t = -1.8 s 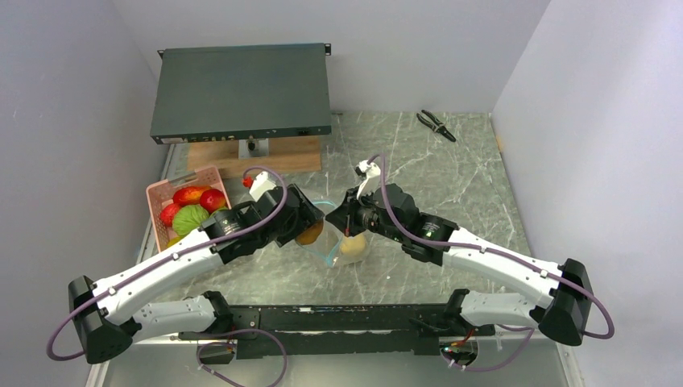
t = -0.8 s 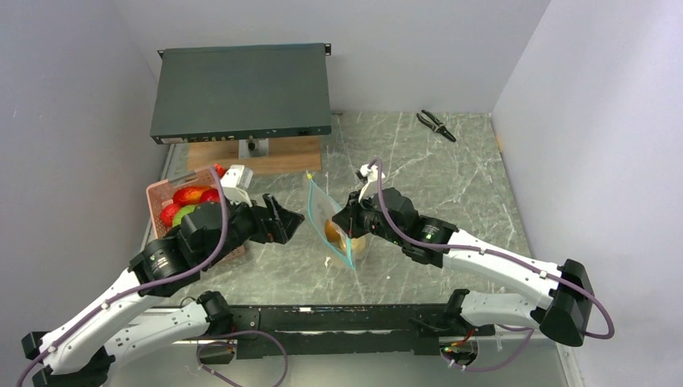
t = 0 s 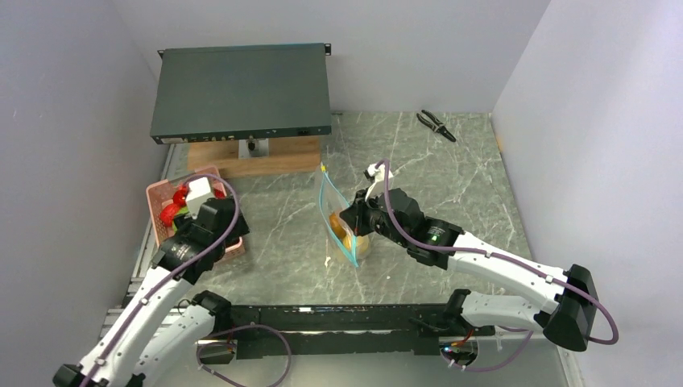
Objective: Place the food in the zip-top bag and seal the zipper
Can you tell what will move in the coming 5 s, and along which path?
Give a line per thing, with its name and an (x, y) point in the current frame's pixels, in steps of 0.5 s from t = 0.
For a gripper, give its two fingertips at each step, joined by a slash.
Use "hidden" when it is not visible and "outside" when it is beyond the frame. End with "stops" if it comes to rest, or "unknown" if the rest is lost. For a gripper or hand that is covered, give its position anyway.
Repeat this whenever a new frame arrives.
green cabbage: (190, 221) (191, 222) (193, 222) (196, 217) (196, 217) (196, 217) (195, 218) (220, 208) (268, 202) (320, 213) (321, 213)
robot's left gripper: (203, 233)/(236, 221) (175, 242)/(195, 214) (179, 239)/(191, 210) (186, 233)/(196, 205) (186, 232)/(196, 204) (189, 230)/(196, 204) (182, 228)/(188, 212) (212, 214)/(222, 202) (263, 200)/(270, 201) (322, 210)/(323, 218) (317, 209)/(325, 214)

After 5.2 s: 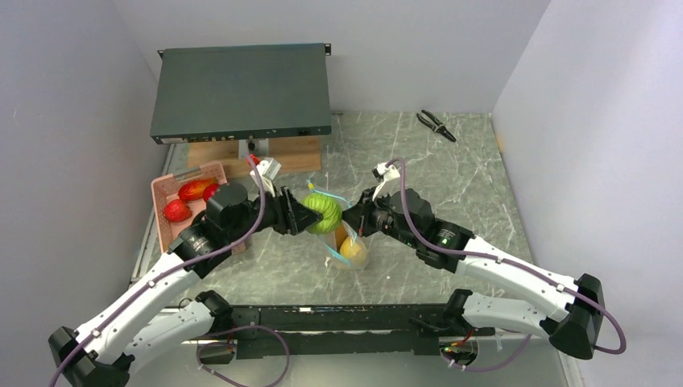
orange-brown oval toy food: (340, 235) (336, 239) (334, 238) (333, 236) (329, 236) (322, 232) (323, 226) (324, 223) (331, 217) (339, 214) (343, 219)
pale yellow potato: (352, 250) (354, 252) (354, 251) (348, 250) (341, 249) hidden hidden hidden hidden (356, 222) (361, 224)
green cabbage: (321, 213) (316, 222) (315, 223) (314, 226) (318, 230) (333, 239) (340, 239) (340, 237) (341, 232) (356, 234) (358, 237)
robot's left gripper: (309, 211)/(320, 215) (304, 219)/(320, 223) (304, 219)/(321, 225) (304, 218)/(322, 224) (293, 209)/(324, 219) (293, 232)/(308, 237) (302, 249)/(314, 249) (312, 244)/(318, 244) (319, 217)/(319, 217) (307, 220)/(327, 223) (249, 218)/(279, 219)
robot's right gripper: (341, 213)/(341, 213) (335, 215)/(335, 215) (334, 214)/(334, 214) (328, 210)/(329, 210) (329, 212)/(330, 212) (331, 211)/(331, 211) (334, 206)/(334, 206) (334, 206)/(334, 205) (357, 197)/(357, 197) stops

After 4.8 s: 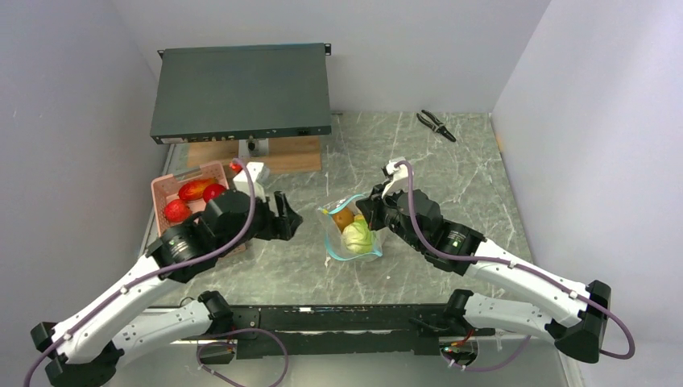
green starfruit: hidden (222, 219) (222, 219) (222, 219) (222, 219) (222, 218) (221, 217) (220, 213) (245, 208) (270, 202) (311, 215)
round red pomegranate: (216, 195) (216, 195) (216, 195) (216, 195) (216, 195) (215, 193) (214, 193) (213, 195) (211, 202) (210, 210) (212, 213)
robot's left gripper: (275, 214)/(301, 217) (206, 231)/(238, 220) (195, 238)/(217, 217) (206, 235)/(224, 214) (211, 234)/(222, 217) (212, 229)/(221, 213) (217, 229)/(226, 216) (207, 227)/(218, 215) (202, 218)/(214, 206) (254, 214)/(266, 211) (310, 226)/(320, 233)

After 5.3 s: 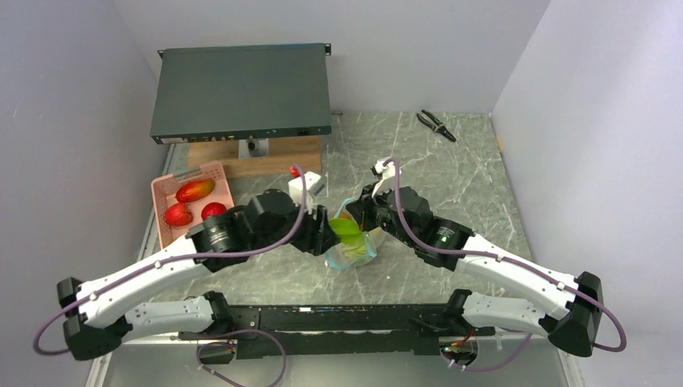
green starfruit: (344, 228) hidden hidden hidden (334, 223) (333, 223) (333, 223) (331, 228) stops
robot's left gripper: (324, 230)/(338, 238) (329, 222)/(348, 231) (323, 221)/(342, 225) (319, 221)/(349, 227) (304, 214)/(334, 223) (257, 204)/(288, 206) (211, 221)/(243, 209) (190, 229)/(215, 208) (198, 234)/(213, 209) (209, 230)/(221, 206) (209, 227)/(217, 211)

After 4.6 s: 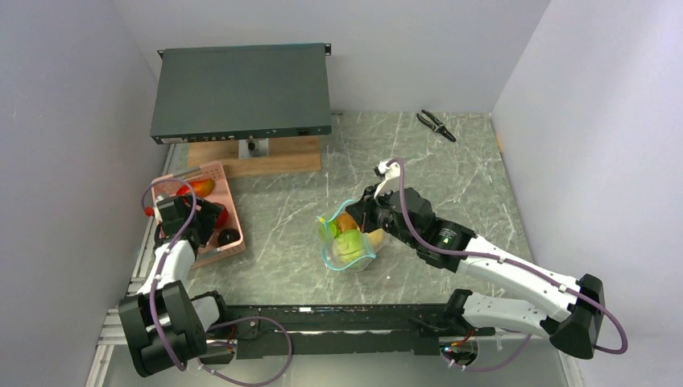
round red pomegranate: (216, 215) (210, 216) (257, 203) (298, 206) (337, 231) hidden hidden (347, 244) stops
robot's left gripper: (210, 230)/(221, 208) (206, 227)/(215, 211) (247, 212)/(263, 206) (286, 212)/(299, 216) (326, 232)/(337, 245) (340, 232)/(356, 248) (332, 220)/(361, 239) (321, 224)/(350, 244) (309, 242)/(327, 249) (312, 251)/(322, 251) (329, 258)/(330, 258)

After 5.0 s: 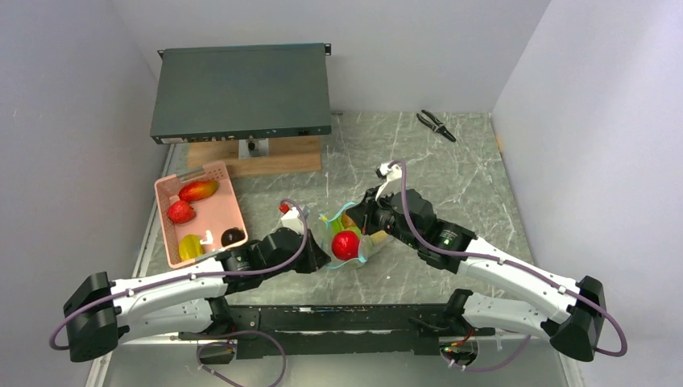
clear zip-top bag with blue zipper: (353, 235) (338, 222) (337, 225) (336, 218) (333, 224) (333, 224) (340, 225) (349, 226) (359, 228) stops
orange-brown oval toy food: (350, 221) hidden (333, 229) (327, 215) (331, 219) (329, 220) (341, 220) (349, 216) (358, 212) stops
pale yellow potato: (376, 234) (347, 246) (349, 251) (344, 244) (344, 249) (344, 246) (357, 244) (368, 236) (379, 228) stops
green cabbage: (349, 239) (327, 245) (330, 246) (327, 237) (325, 234) (322, 236) (332, 237) (344, 237) (357, 236) stops
green starfruit: (338, 226) hidden (319, 223) (317, 218) (314, 215) (315, 217) (326, 216) (335, 217) (345, 218) stops
round red pomegranate: (346, 245) (345, 224) (346, 228) (348, 220) (348, 226) (347, 226) (352, 224) (361, 221) (369, 217) stops
robot's left gripper: (329, 258)/(329, 258) (333, 222)/(333, 222) (322, 231)/(322, 231) (324, 220)/(324, 220) (314, 218)/(314, 218) (314, 227)/(314, 227) (288, 216)/(315, 218) (240, 223)/(273, 220) (210, 237)/(238, 219) (207, 252)/(229, 228) (218, 248)/(234, 230)
robot's right gripper: (347, 210)/(348, 210) (353, 193)/(354, 193) (353, 199)/(353, 199) (355, 193)/(355, 193) (355, 196)/(355, 196) (355, 204)/(355, 204) (357, 196)/(357, 196) stops

